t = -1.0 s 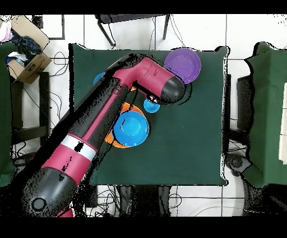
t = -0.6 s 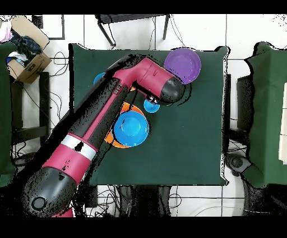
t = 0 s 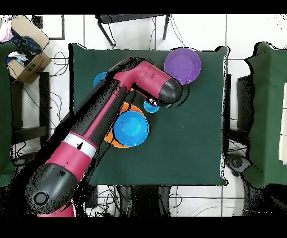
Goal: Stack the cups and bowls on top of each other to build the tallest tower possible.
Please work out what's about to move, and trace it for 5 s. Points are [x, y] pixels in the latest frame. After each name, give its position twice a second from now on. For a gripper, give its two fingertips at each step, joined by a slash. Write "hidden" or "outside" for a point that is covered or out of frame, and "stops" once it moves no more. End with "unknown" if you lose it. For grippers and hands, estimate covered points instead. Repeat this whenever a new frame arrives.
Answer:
small blue cup: [152, 106] [152, 106] [152, 106] [152, 106] [152, 106] [151, 106] [149, 106] [149, 103] [155, 97] [162, 96] [153, 106]
gripper: [152, 97]/[157, 89] [152, 100]/[158, 93] [154, 103]/[159, 97] [155, 104]/[160, 98] [153, 104]/[158, 98] [152, 105]/[156, 100] [151, 100]/[151, 100] [151, 97]/[151, 97] [158, 90]/[158, 90] [172, 85]/[172, 85] [161, 96]/[161, 96]

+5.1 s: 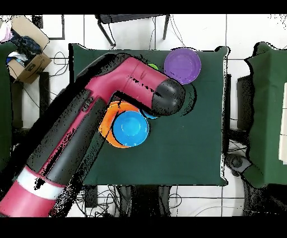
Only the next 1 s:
small blue cup: [150, 109] [131, 121] [131, 123]
gripper: [155, 100]/[155, 100] [139, 107]/[139, 107] [138, 108]/[138, 108]

